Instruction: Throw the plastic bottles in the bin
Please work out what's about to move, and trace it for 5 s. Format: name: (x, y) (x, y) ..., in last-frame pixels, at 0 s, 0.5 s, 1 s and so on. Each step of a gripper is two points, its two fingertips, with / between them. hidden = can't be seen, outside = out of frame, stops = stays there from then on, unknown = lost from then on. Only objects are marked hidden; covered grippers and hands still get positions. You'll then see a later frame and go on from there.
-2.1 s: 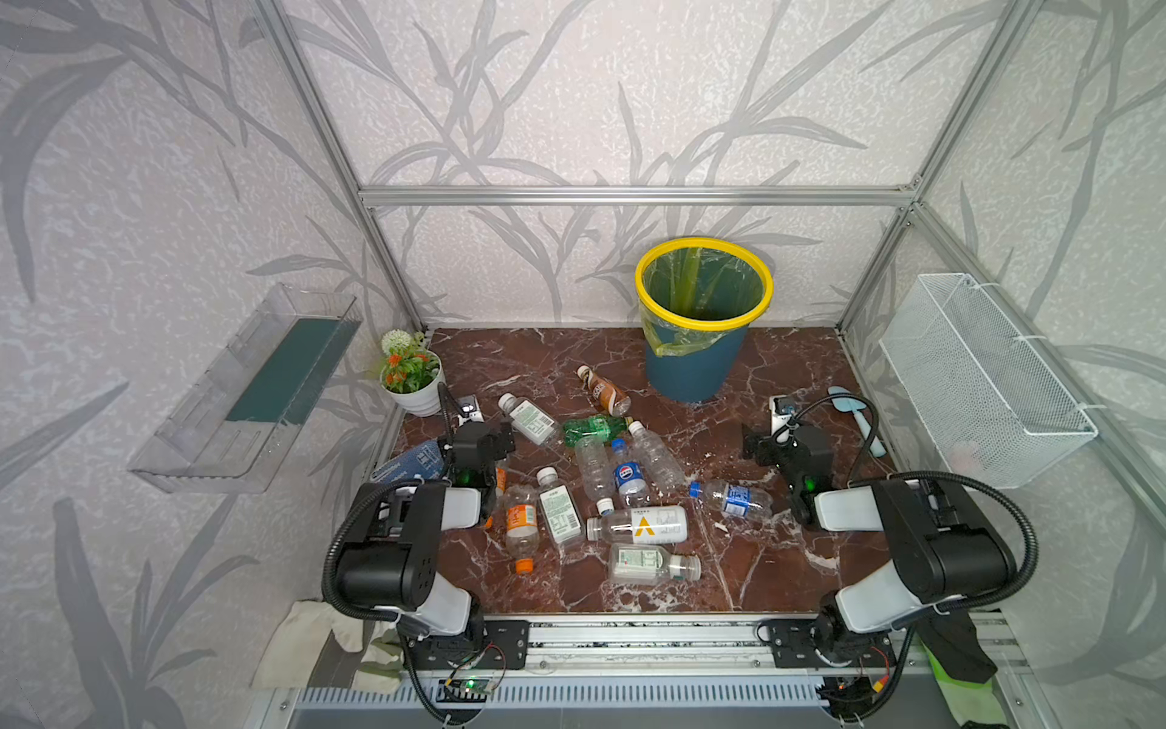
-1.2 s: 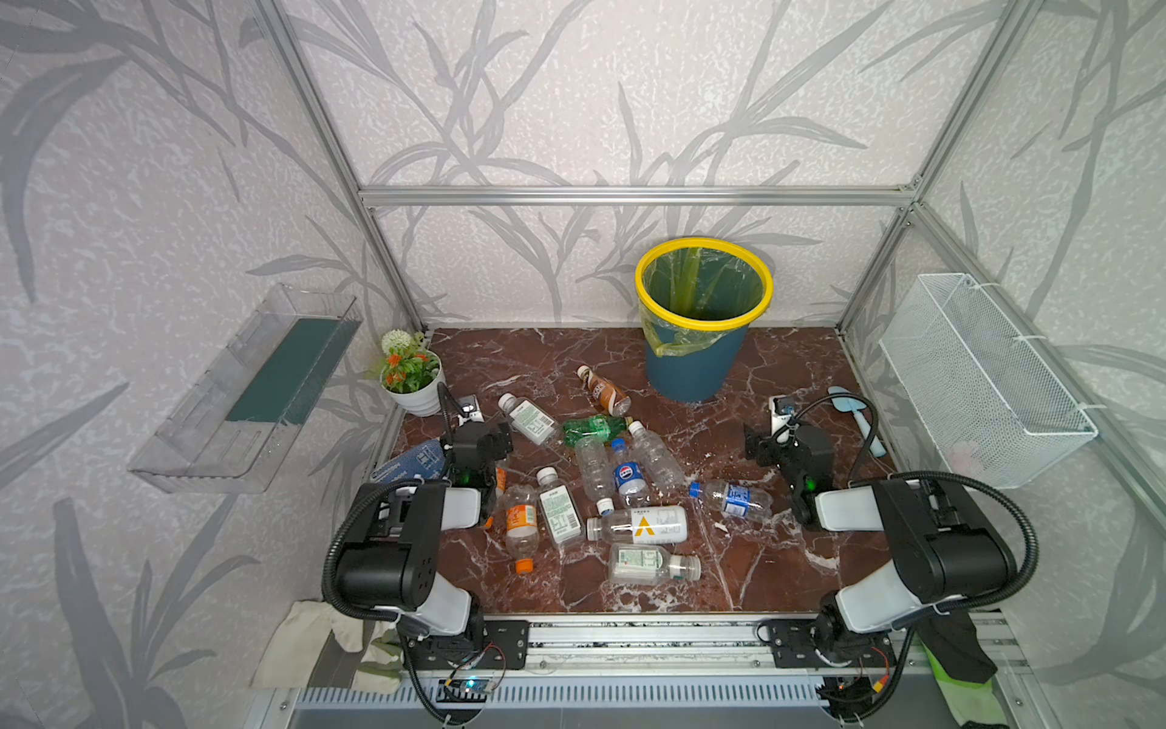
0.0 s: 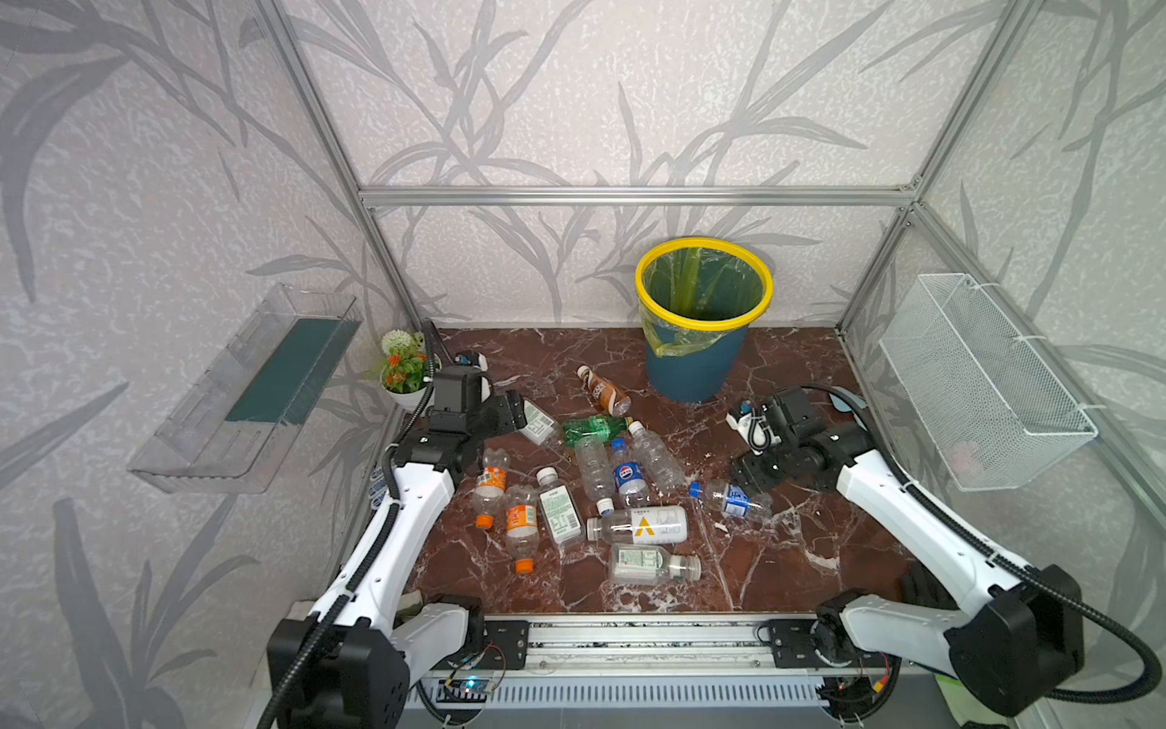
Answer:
blue-capped water bottle: (732, 498) (732, 498) (729, 494) (740, 456) (796, 385) (727, 342) (685, 317) hidden hidden hidden hidden
orange-capped bottle: (490, 487) (490, 487) (490, 487) (490, 487) (490, 487) (490, 487) (490, 487) (492, 486) (494, 481) (496, 472) (552, 384)
robot's left gripper: (486, 406)/(522, 398) (484, 409)/(519, 399) (482, 410)/(517, 400) (484, 412)/(519, 402) (483, 411)/(518, 402) (479, 429)/(514, 416) (473, 474)/(509, 453) (475, 485)/(510, 465) (482, 485)/(509, 469) (478, 476)/(500, 463) (462, 457)/(486, 444)
robot's right gripper: (729, 479)/(758, 460) (721, 514)/(742, 483) (720, 509)/(732, 487) (723, 465)/(735, 450) (771, 378)/(797, 370) (695, 222)/(741, 206) (739, 283)/(786, 275) (741, 354)/(784, 349) (740, 358)/(781, 354) (737, 360)/(777, 358) (737, 368)/(776, 366)

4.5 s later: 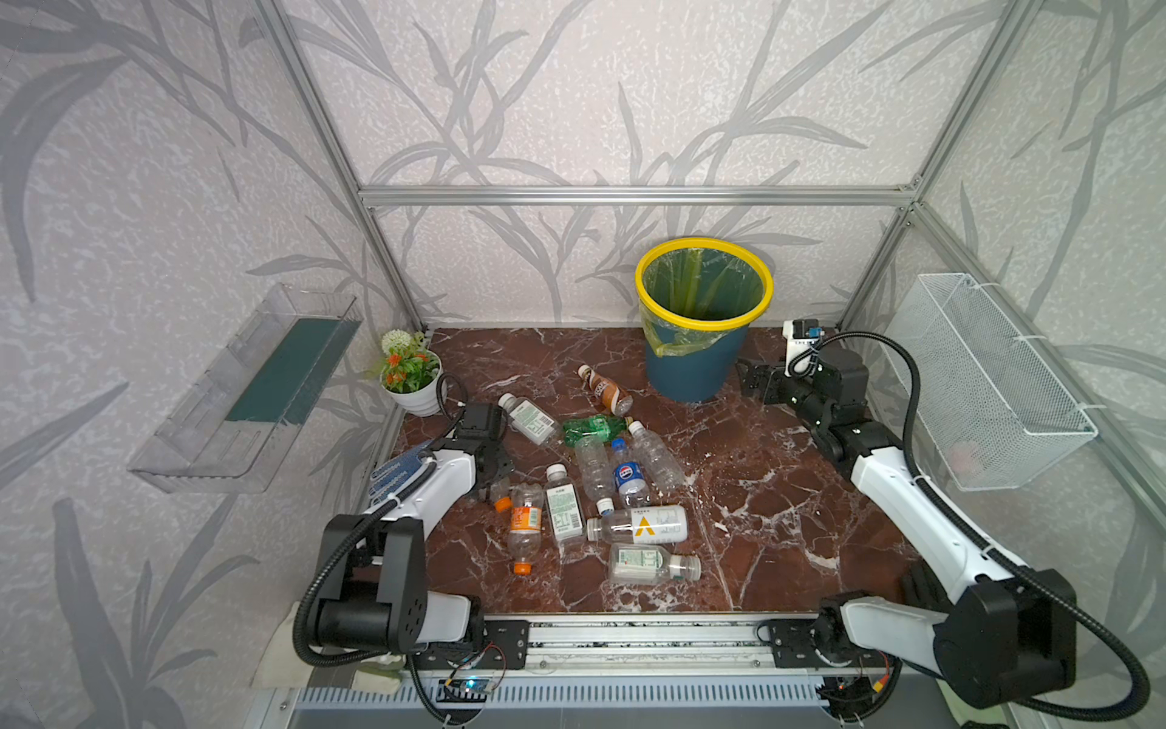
orange-capped bottle: (496, 472) (552, 384) (609, 296) (665, 208) hidden hidden hidden hidden hidden hidden hidden
clear unlabelled bottle: (658, 457) (658, 457) (658, 457) (658, 457) (658, 457) (658, 457) (659, 457) (663, 456) (673, 440) (719, 403) (721, 285)
robot's left gripper: (478, 476)/(500, 463) (462, 457)/(486, 444) (469, 376)/(493, 366) (640, 187)/(679, 187) (586, 235)/(635, 240) (478, 371)/(527, 367) (477, 394)/(523, 387) stops
robot's right gripper: (737, 360)/(777, 358) (737, 368)/(776, 366) (736, 379)/(774, 377) (711, 397)/(746, 394) (700, 408)/(735, 400) (657, 442)/(689, 420) (647, 460)/(677, 439) (649, 466)/(672, 449) (659, 457)/(677, 444) (698, 419)/(720, 407) (751, 321)/(783, 312)

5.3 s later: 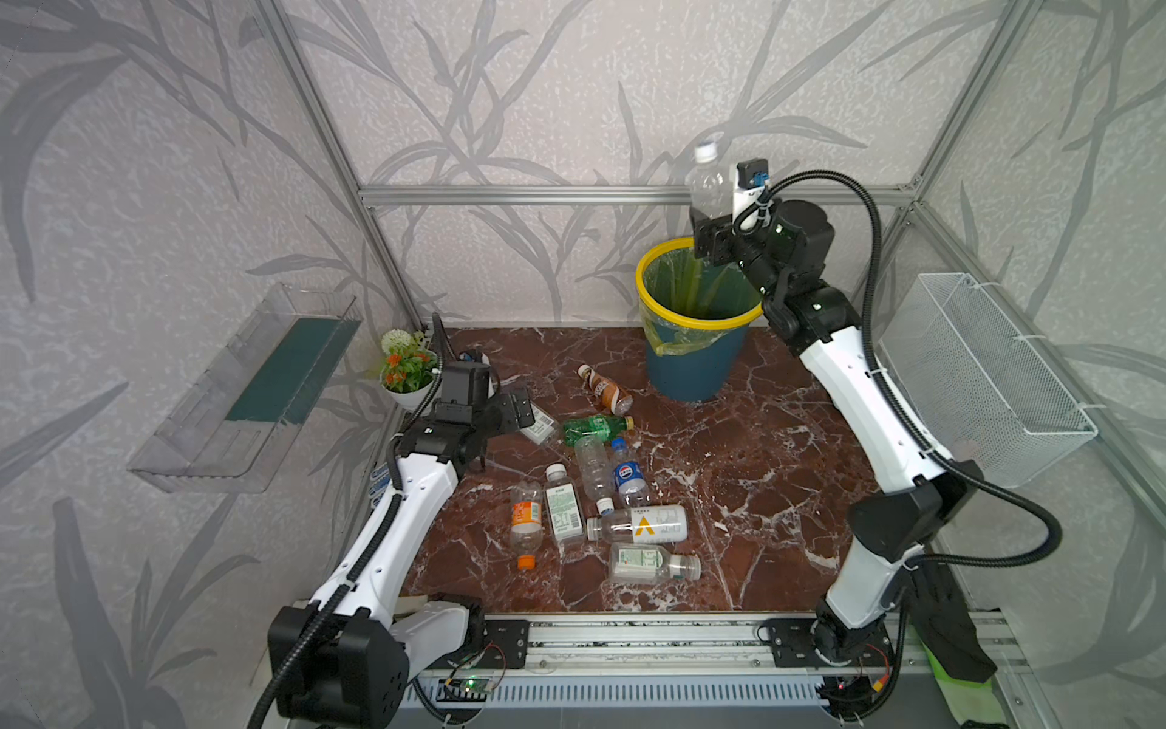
orange-capped bottle: (527, 523) (527, 523) (527, 523) (526, 523) (525, 522) (520, 503) (545, 395) (629, 217) hidden hidden hidden
robot's left gripper: (482, 412)/(528, 400) (486, 479)/(527, 458) (497, 508)/(535, 486) (505, 525)/(541, 506) (510, 525)/(536, 512) (508, 506)/(532, 495) (505, 413)/(530, 408) (629, 193)/(666, 196) (592, 244)/(639, 253) (487, 362)/(534, 357) (479, 381)/(525, 374)
robot's right gripper: (691, 211)/(741, 197) (709, 294)/(756, 281) (728, 358)/(774, 349) (734, 363)/(780, 359) (737, 368)/(782, 365) (726, 408)/(765, 406) (721, 425)/(757, 426) (698, 434)/(732, 432) (684, 449)/(717, 443) (669, 458)/(695, 436) (660, 545)/(672, 505)

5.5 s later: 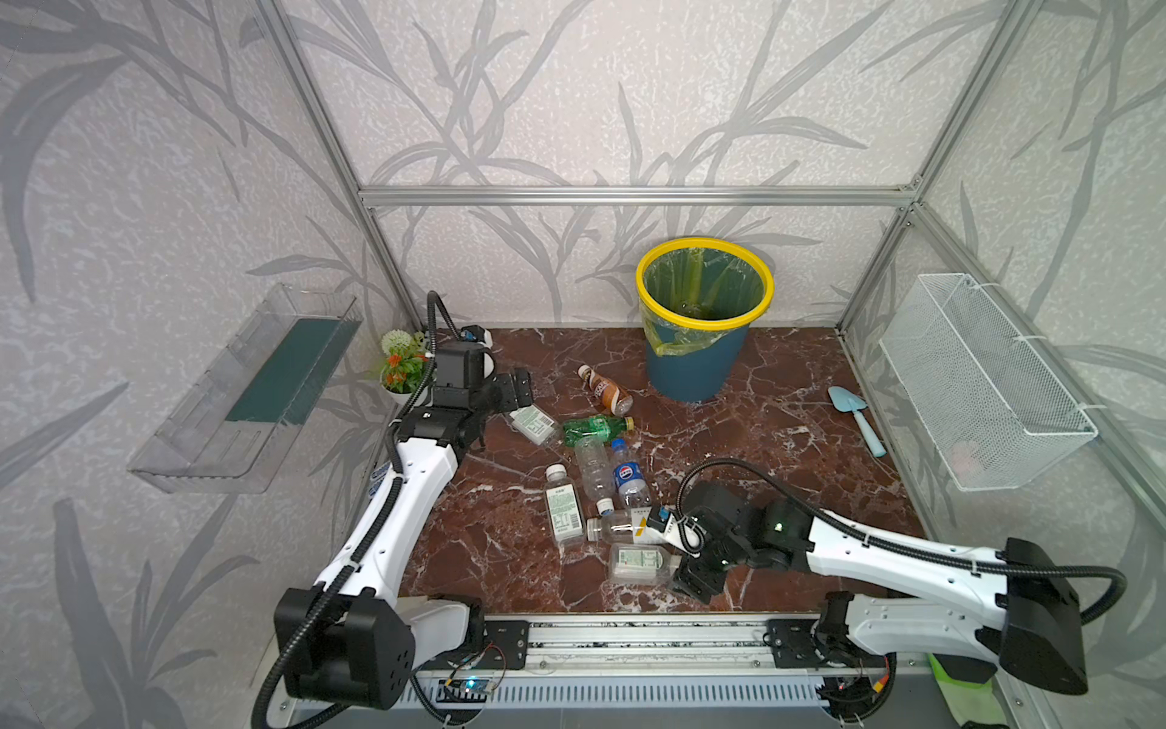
wide clear bottle with pale label: (652, 565) (652, 565) (645, 576) (642, 580) (640, 581) (636, 573) (644, 522) (714, 400) (765, 272) (765, 155) hidden
robot's right gripper: (669, 591)/(681, 553) (657, 592)/(671, 552) (650, 603)/(659, 565) (638, 606)/(646, 563) (630, 604)/(635, 568) (631, 594)/(634, 567) (629, 530)/(637, 503) (686, 402)/(711, 385) (737, 281)/(775, 271) (706, 197)/(757, 187) (706, 258)/(756, 247)

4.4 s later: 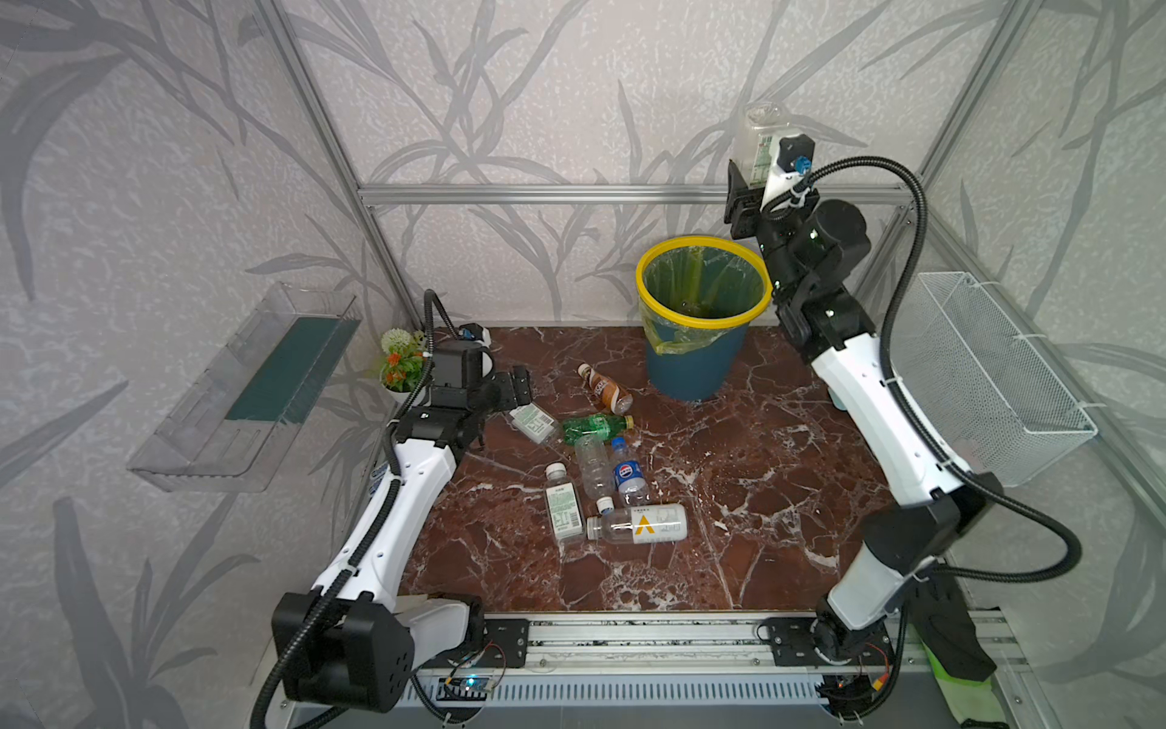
square bottle with white-green label: (530, 421) (530, 421) (530, 421) (530, 421) (530, 421) (530, 421) (530, 421) (527, 411) (519, 386) (523, 319) (672, 261)
robot's left gripper: (483, 381)/(527, 374) (482, 381)/(526, 373) (485, 388)/(529, 375) (502, 417)/(537, 392) (513, 428)/(543, 399) (521, 433)/(549, 406) (523, 428)/(546, 409) (520, 427)/(543, 412) (511, 388)/(536, 377) (521, 321)/(549, 319) (635, 210)/(679, 216)
robot's right gripper: (726, 168)/(768, 160) (696, 264)/(744, 253) (719, 308)/(769, 296) (721, 372)/(766, 364) (720, 378)/(763, 372) (719, 383)/(762, 378) (721, 384)/(762, 380) (722, 386)/(761, 383) (721, 419)/(758, 416) (713, 427)/(747, 426) (695, 441)/(728, 436)

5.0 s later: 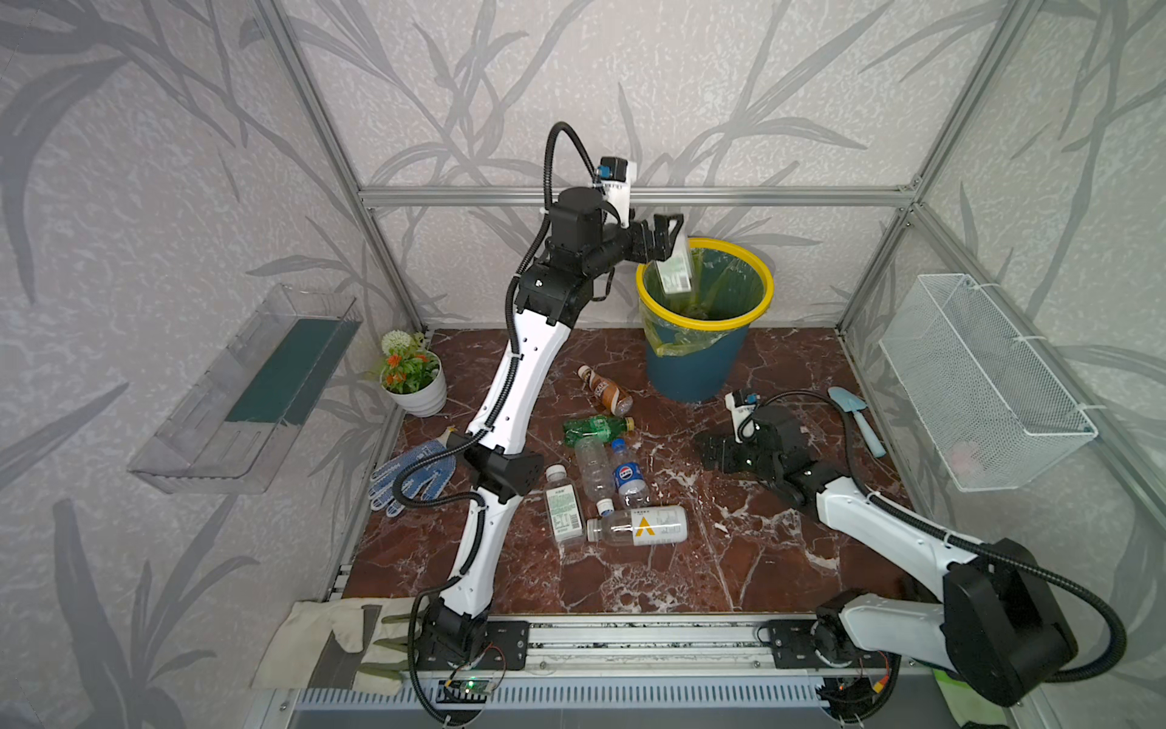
square bottle with white-green label: (672, 261) (680, 280) (687, 300) stops
bottle with yellow logo: (639, 525) (639, 525) (639, 525) (639, 525) (639, 526) (639, 528) (639, 530) (639, 529) (639, 510) (686, 437) (748, 327)
robot's left gripper: (635, 210)/(679, 216) (526, 263)/(577, 265) (485, 374)/(531, 369) (493, 373)/(537, 368) stops
robot's right gripper: (695, 441)/(728, 436) (684, 439)/(717, 430) (645, 465)/(674, 443) (652, 517)/(665, 477) (655, 549)/(660, 505) (648, 551)/(650, 507) (651, 551)/(653, 515) (651, 547)/(652, 517) (653, 528)/(657, 499) (673, 454)/(691, 430) (735, 372)/(768, 358)

